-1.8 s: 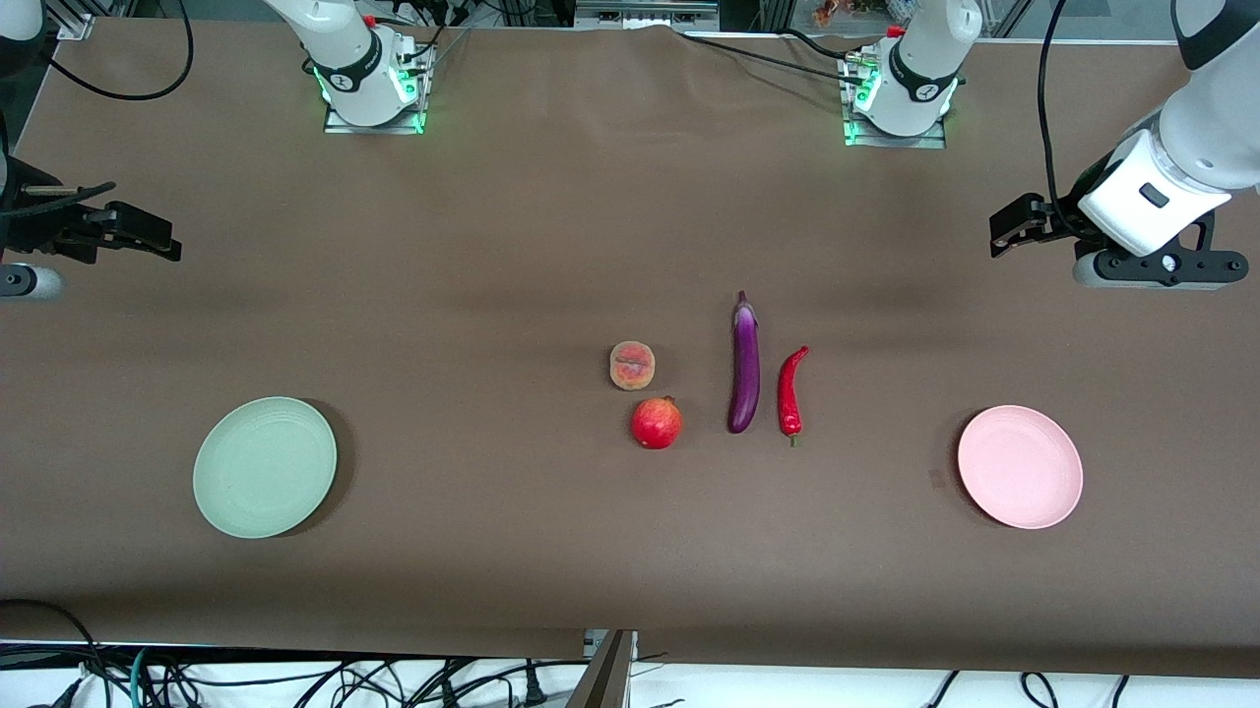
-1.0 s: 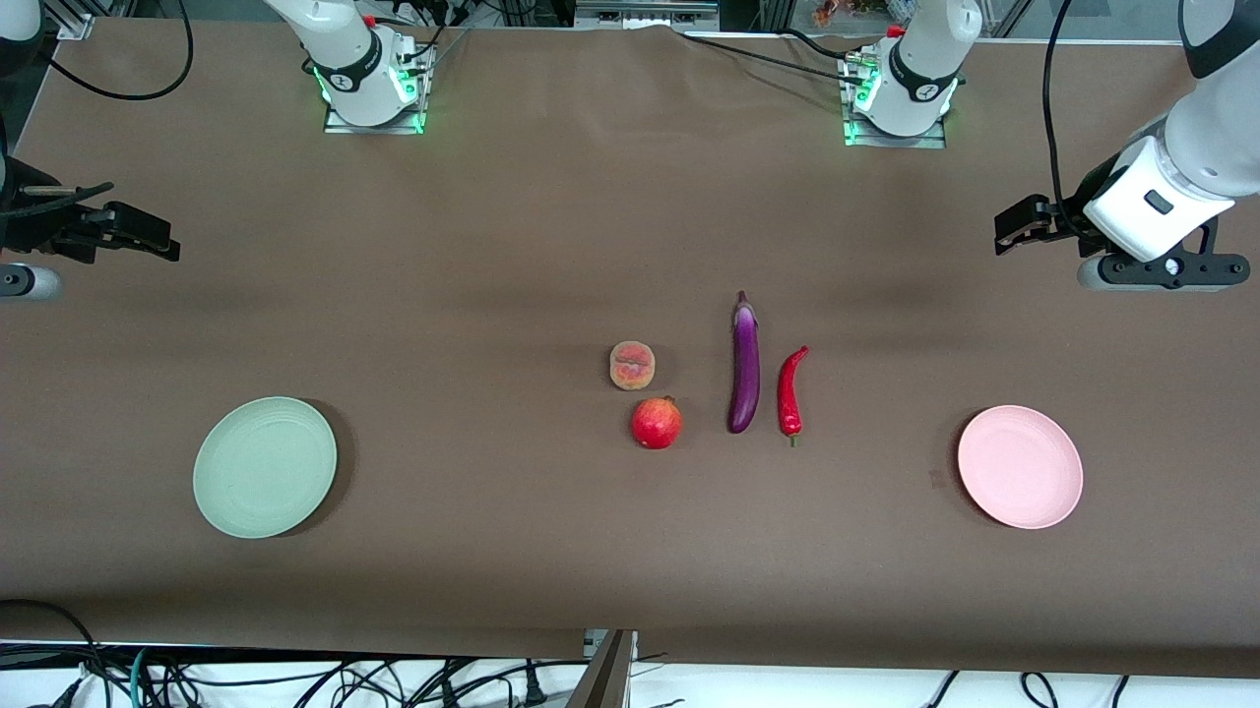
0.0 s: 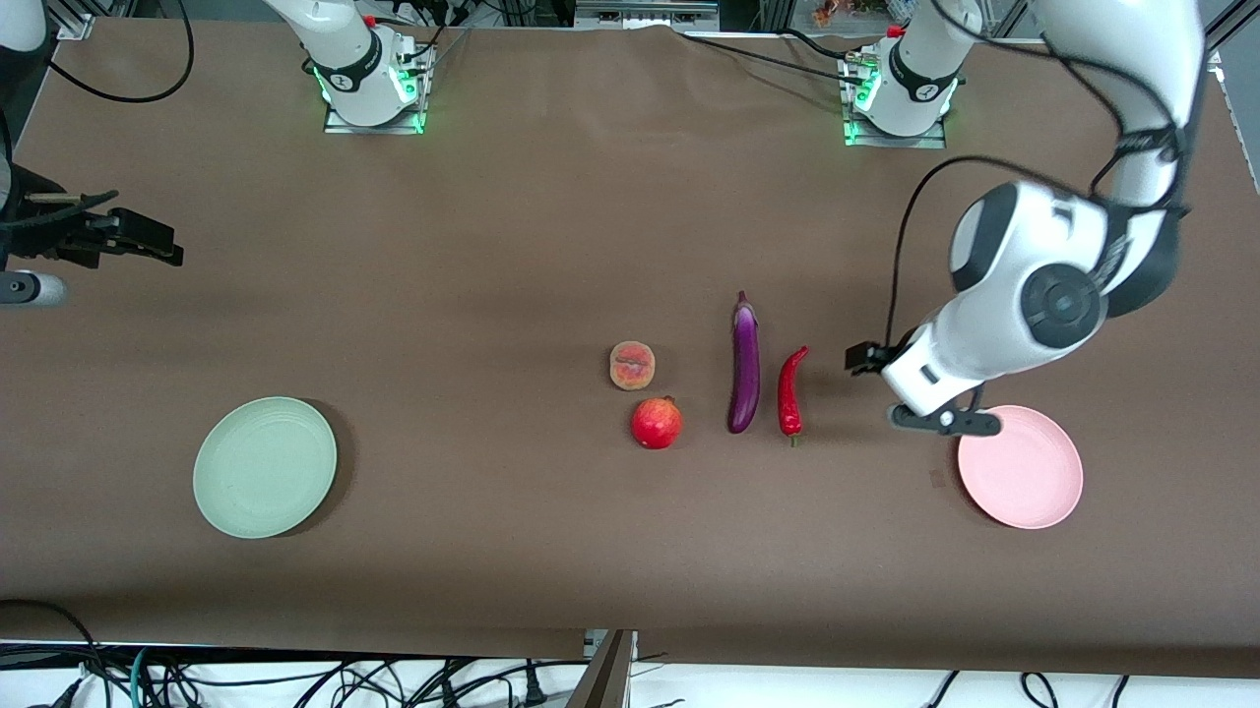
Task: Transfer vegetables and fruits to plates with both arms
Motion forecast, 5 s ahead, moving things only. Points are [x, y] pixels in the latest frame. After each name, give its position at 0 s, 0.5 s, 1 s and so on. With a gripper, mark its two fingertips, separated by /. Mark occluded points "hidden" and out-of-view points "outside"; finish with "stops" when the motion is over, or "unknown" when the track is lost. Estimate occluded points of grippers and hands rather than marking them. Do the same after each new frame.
peach: [632, 364] [632, 364] [632, 364] [632, 364] [632, 364] [632, 364] [632, 364] [632, 364] [593, 380] [436, 419] [296, 445]
red chili pepper: [790, 393] [790, 393] [790, 393] [801, 397] [843, 413] hidden hidden [1024, 474] stops
robot's left gripper: [856, 368]/[918, 375] [799, 406]/[853, 411] [767, 401]/[816, 406] [786, 409]/[807, 412] [853, 430]/[869, 431] [970, 456]/[988, 456] [1019, 482]/[1038, 483] [1000, 483]/[1060, 486] [881, 429]/[940, 440] [759, 384]/[813, 391] [728, 370]/[770, 378]
robot's right gripper: [100, 262]/[177, 260] [217, 303]/[289, 290] [355, 353]/[420, 343] [502, 353]/[561, 355] [573, 359]/[627, 362] [594, 360]/[645, 362] [603, 364]/[654, 366] [608, 373]/[650, 373] [589, 389]/[629, 390] [405, 423]/[452, 418] [232, 449]/[278, 435]

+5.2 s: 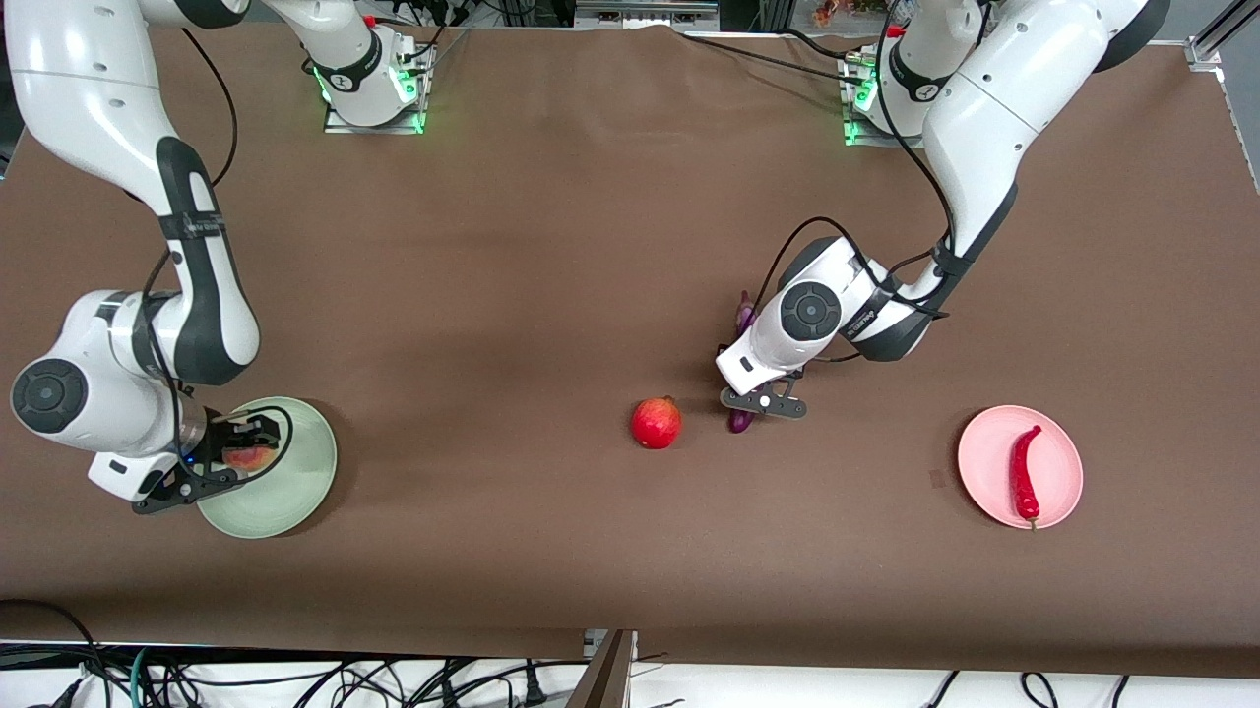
purple eggplant: [744, 364] [807, 390] [950, 431] [1014, 451] stops
robot's left gripper: [734, 370]/[761, 375] [787, 396]/[809, 397] [962, 434]/[988, 435] [1005, 457]/[1028, 461] [991, 455]/[1035, 462] [1020, 450]/[1088, 458] [1059, 400]/[1134, 403] [1069, 307]/[1149, 308] [1024, 256]/[1102, 255] stops
robot's right gripper: [225, 458]/[270, 444] [237, 475]/[281, 462] [254, 480]/[311, 458] [422, 455]/[482, 446] [553, 440]/[608, 437] [608, 423]/[662, 418] [620, 420]/[672, 413] [622, 429]/[674, 421] stops

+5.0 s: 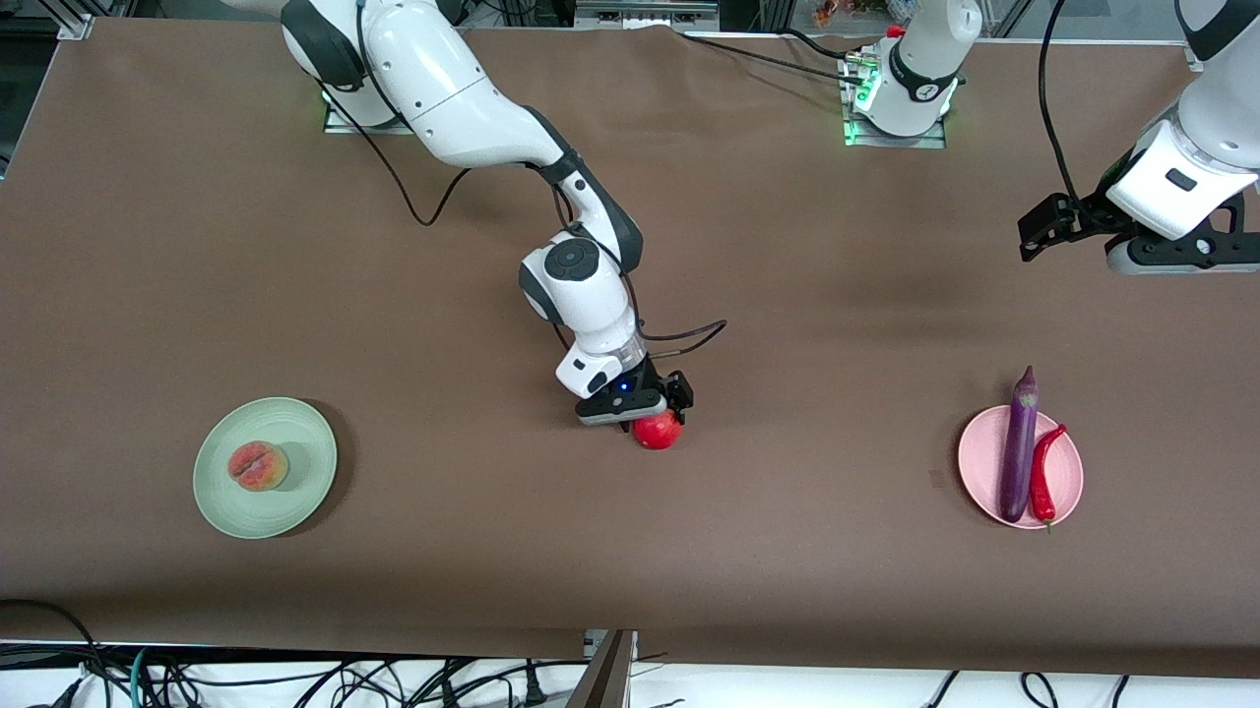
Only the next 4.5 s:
red pomegranate: [656, 423] [656, 423] [629, 428] [519, 451] [366, 461] [302, 454] stops
robot's right gripper: [629, 430]/[680, 422] [634, 430]/[679, 423] [628, 431]/[673, 426] [511, 450]/[562, 446] [331, 475]/[378, 455] [264, 465]/[307, 442] [269, 472]/[316, 447] [232, 449]/[286, 422] [155, 376]/[223, 357] [122, 287]/[198, 269]

